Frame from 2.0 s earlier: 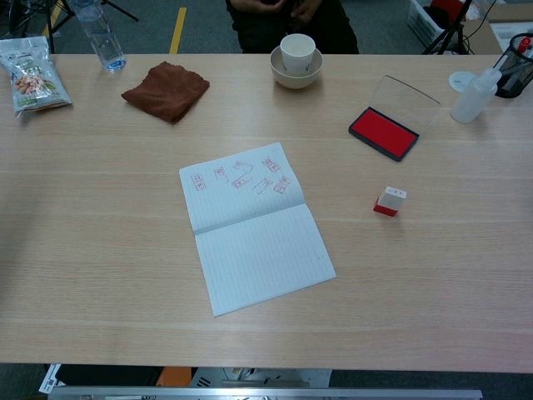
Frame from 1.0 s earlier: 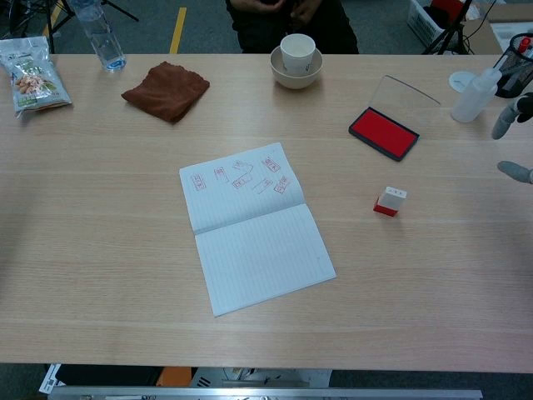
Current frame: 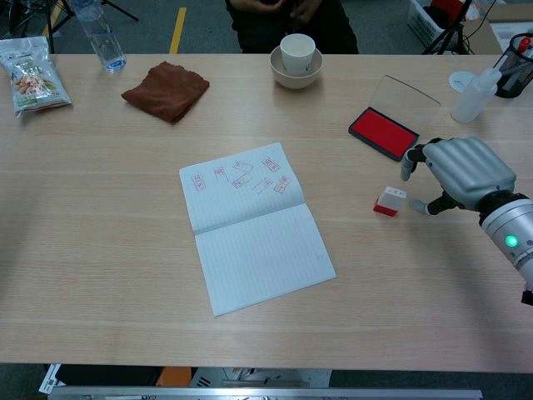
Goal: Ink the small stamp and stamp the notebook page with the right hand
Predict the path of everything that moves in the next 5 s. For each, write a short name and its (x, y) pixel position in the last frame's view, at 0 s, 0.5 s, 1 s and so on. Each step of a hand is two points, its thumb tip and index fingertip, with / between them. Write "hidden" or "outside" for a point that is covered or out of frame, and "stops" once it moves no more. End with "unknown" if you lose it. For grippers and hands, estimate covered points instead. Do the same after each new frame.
small white and red stamp: (390, 202) (390, 202) (389, 198) (387, 198) (387, 187) (399, 157) (412, 133) (401, 131) (393, 132) (390, 131) (388, 130)
right robot hand: (411, 202)/(405, 178) (401, 207)/(396, 185) (400, 199)/(396, 179) (392, 201)/(390, 185) (392, 189)/(389, 174) (403, 160)/(402, 144) (413, 135)/(414, 120) (403, 134)/(402, 118) (395, 135)/(394, 119) (391, 135)/(391, 119) (389, 134)/(389, 118)

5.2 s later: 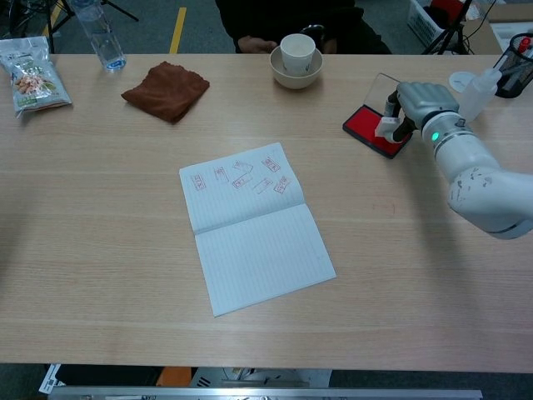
small white and red stamp: (386, 130) (356, 125) (301, 179) (299, 207) (296, 214) (296, 219) (296, 218) (294, 216) (304, 201) (346, 179) (360, 182)
right robot hand: (388, 134)/(388, 118) (358, 127)/(357, 111) (306, 182)/(300, 167) (304, 210)/(297, 196) (301, 217)/(293, 203) (301, 222)/(291, 209) (301, 221)/(291, 208) (299, 220)/(289, 206) (309, 206)/(302, 191) (351, 183)/(345, 168) (364, 186)/(359, 171)

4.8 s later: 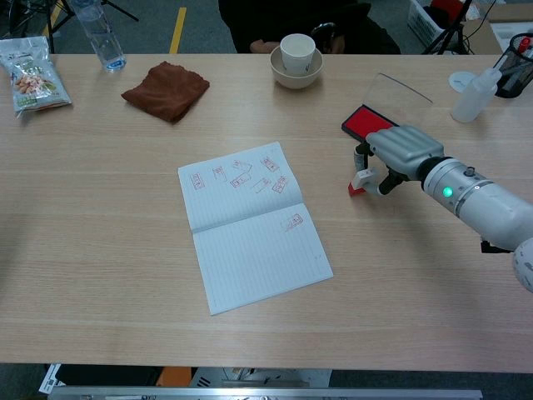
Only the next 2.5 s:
right robot hand: (366, 186)/(361, 171) (362, 186)/(356, 171) (363, 184)/(353, 168) (375, 167)/(358, 137) (390, 144)/(371, 102) outside

